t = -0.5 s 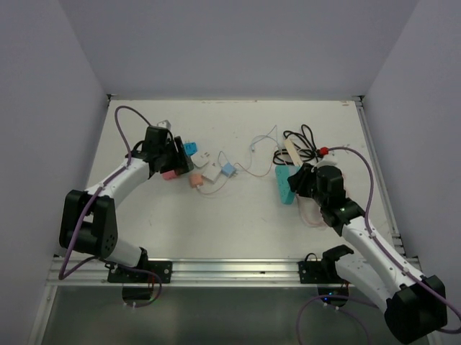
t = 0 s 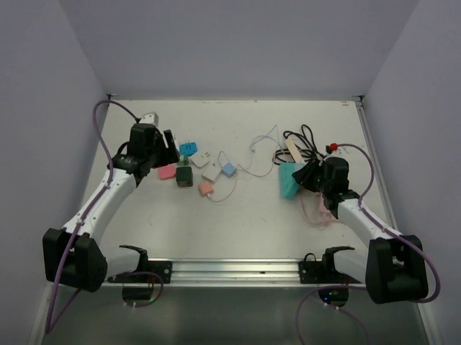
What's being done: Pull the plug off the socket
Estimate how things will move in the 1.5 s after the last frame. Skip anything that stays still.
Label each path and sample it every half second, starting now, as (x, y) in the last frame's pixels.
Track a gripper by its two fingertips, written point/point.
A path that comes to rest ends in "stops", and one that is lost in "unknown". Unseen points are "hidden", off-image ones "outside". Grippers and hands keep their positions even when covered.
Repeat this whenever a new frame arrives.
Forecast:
robot's left gripper: (160, 158)/(178, 154) (125, 136)/(149, 129) (88, 127)/(121, 115) (64, 120)/(102, 106)
robot's right gripper: (294, 175)/(300, 177) (302, 160)/(318, 170) (337, 126)/(363, 139) (366, 113)/(401, 126)

